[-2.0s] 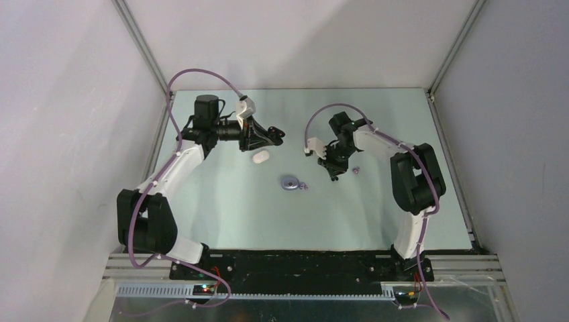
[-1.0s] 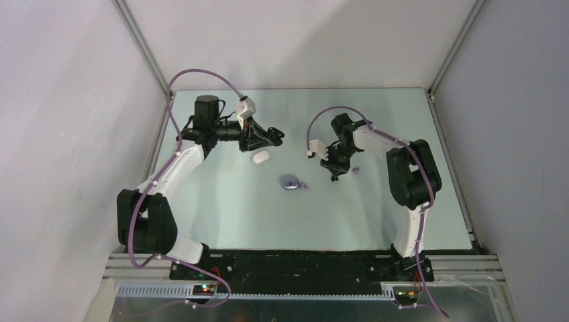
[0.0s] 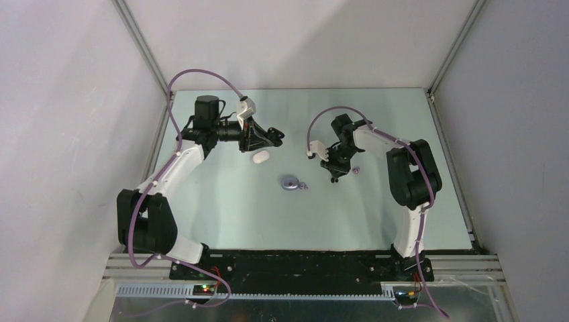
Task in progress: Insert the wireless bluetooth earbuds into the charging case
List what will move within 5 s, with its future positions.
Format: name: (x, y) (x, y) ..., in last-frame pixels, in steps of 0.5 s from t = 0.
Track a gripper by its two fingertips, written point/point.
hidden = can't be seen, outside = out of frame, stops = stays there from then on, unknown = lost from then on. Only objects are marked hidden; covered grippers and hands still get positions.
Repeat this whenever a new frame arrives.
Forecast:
black charging case: (276, 136) (276, 139) (278, 135) (282, 128) (285, 122) (284, 120) (283, 119) (282, 122) (282, 125) (281, 129) (280, 124)
black earbud: (334, 180) (334, 178) (323, 161) (311, 140) (298, 119) (295, 117) (291, 117) hidden hidden hidden hidden
robot's left gripper: (272, 138)/(273, 143) (272, 139)/(273, 143) (272, 139)/(273, 143) (280, 130)/(282, 134) (282, 123)/(283, 127) (282, 122)/(283, 125) (281, 122)/(282, 126) (281, 122)/(282, 126) (280, 130)/(281, 133) (279, 130)/(280, 134) (279, 126)/(281, 129)
robot's right gripper: (334, 178)/(334, 176) (333, 177)/(333, 177) (332, 161)/(332, 161) (307, 124)/(307, 124) (297, 117)/(297, 117) (293, 117)/(293, 117) (290, 119)/(290, 119) (288, 123)/(288, 123) (294, 132)/(304, 110) (285, 149)/(290, 123) (282, 151)/(285, 125)

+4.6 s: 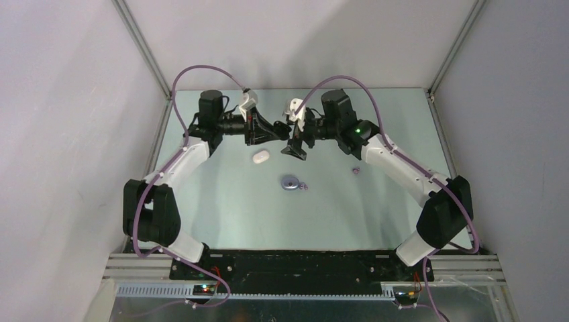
black charging case: (281, 130) (280, 122) (278, 134) (290, 148) (287, 152) (286, 153) (286, 153) (286, 153) hidden (286, 153) (286, 153)
purple charging case: (290, 182) (290, 182) (290, 182) (290, 182) (290, 182) (290, 182) (289, 182) (287, 181) (285, 176) (283, 124) (287, 125)
robot's left gripper: (279, 132)/(280, 136) (280, 121)/(281, 125) (276, 134)/(279, 136) (289, 149)/(292, 149) (282, 152)/(292, 152) (248, 118)/(264, 121) (236, 137)/(252, 137) (236, 139)/(250, 136) (241, 139)/(254, 137) (267, 118)/(273, 120) (276, 119)/(280, 121)
robot's right gripper: (282, 151)/(287, 124) (283, 153)/(286, 127) (305, 149)/(313, 126) (321, 171)/(331, 152) (320, 170)/(329, 152) (304, 183)/(304, 162) (296, 190)/(292, 169) (293, 189)/(290, 174) (291, 183)/(289, 172) (288, 131)/(290, 117) (288, 133)/(290, 120)

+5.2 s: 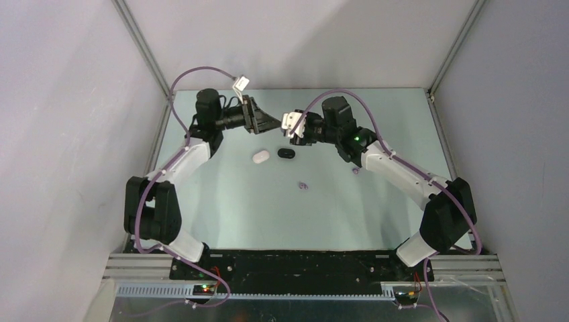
purple charging case: (288, 125) (287, 126) (288, 126) (284, 135) (283, 141) stops
robot's left gripper: (278, 121)/(283, 124) (283, 128)/(287, 130) (284, 128)/(287, 129) (282, 135)/(283, 139) (281, 139)/(282, 144) stops
robot's right gripper: (289, 134)/(291, 120) (288, 135)/(290, 122) (289, 138)/(292, 120) (289, 136)/(291, 120) (287, 147)/(288, 136) (284, 149)/(285, 137) (282, 145)/(283, 139) (284, 146)/(284, 140) (284, 145)/(284, 140) (285, 144)/(286, 137) (293, 128)/(295, 120)

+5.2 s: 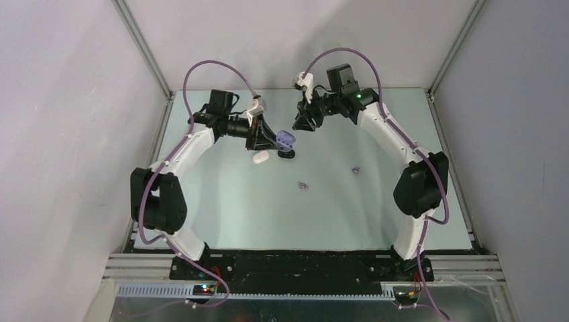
purple charging case: (284, 141) (284, 132) (280, 122) (268, 121) (260, 123) stops
robot's left gripper: (280, 142)/(280, 146) (280, 134)/(281, 138) (277, 122)/(278, 125) (261, 124)/(263, 126) (256, 128)/(259, 130) stops
robot's right gripper: (293, 127)/(296, 120) (325, 135)/(328, 129) (336, 156)/(337, 151) (308, 170)/(308, 166) (304, 176)/(304, 172) (303, 182)/(302, 178) (304, 184)/(303, 180) (303, 185)/(302, 182) (303, 188)/(303, 185) stops

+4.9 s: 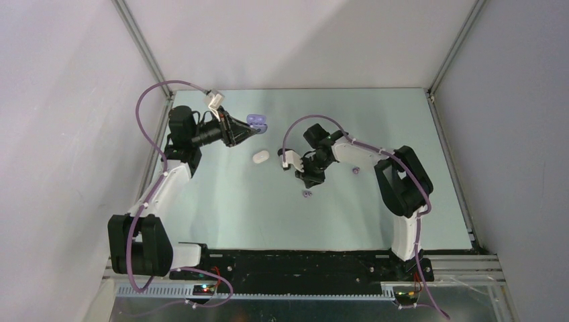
purple charging case: (257, 124) (257, 125) (256, 128) (256, 128) (256, 128) (264, 127) (275, 122) (282, 116) (281, 113) stops
purple earbud: (307, 193) (307, 194) (308, 196) (309, 195) (309, 193) (309, 137) (304, 112) (295, 105) (285, 109) (284, 107) (283, 105)
robot's left gripper: (253, 127)/(256, 130) (253, 129)/(256, 131) (253, 131)/(256, 133) (252, 132)/(255, 134) (252, 132)/(255, 134) (259, 131)/(262, 134) (277, 125)/(280, 128) (280, 121)/(283, 125) (278, 117)/(282, 122) stops
robot's right gripper: (306, 187)/(306, 186) (306, 190)/(306, 189) (306, 194)/(306, 193) (308, 196)/(308, 195) (308, 194)/(308, 194) (309, 133)/(309, 133) (309, 95)/(309, 95) (297, 99)/(297, 99) (286, 105)/(286, 105) (283, 104)/(283, 104) (283, 100)/(283, 100)

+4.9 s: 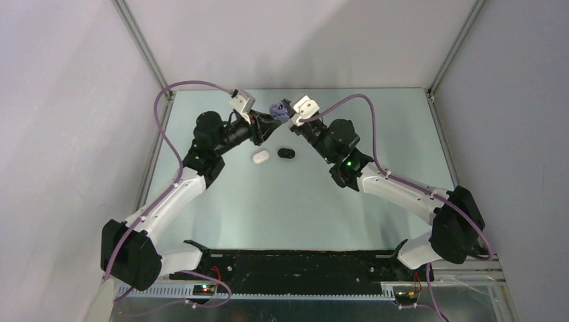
purple charging case: (279, 112) (281, 109) (283, 106) (283, 105) (282, 106) (282, 108) (280, 110) (282, 113) (289, 127) stops
purple earbud: (284, 104) (279, 107) (279, 108) (278, 108) (277, 108) (277, 110) (277, 112) (280, 115) (287, 129) stops
robot's left gripper: (276, 118)/(281, 121) (280, 114)/(284, 118) (280, 111)/(285, 115) (281, 111)/(285, 115) (280, 113)/(284, 117) (279, 114)/(284, 118) (278, 116)/(283, 120) (278, 117)/(283, 122) (284, 131)/(287, 137) stops
robot's right gripper: (283, 100)/(283, 100) (283, 100)/(283, 100) (282, 102)/(282, 102) (281, 103)/(281, 103) (280, 105)/(280, 105) (281, 106)/(281, 106) (282, 113)/(283, 113) (293, 129)/(300, 115) (291, 147)/(295, 129) (286, 153)/(289, 134) (286, 151)/(290, 132)

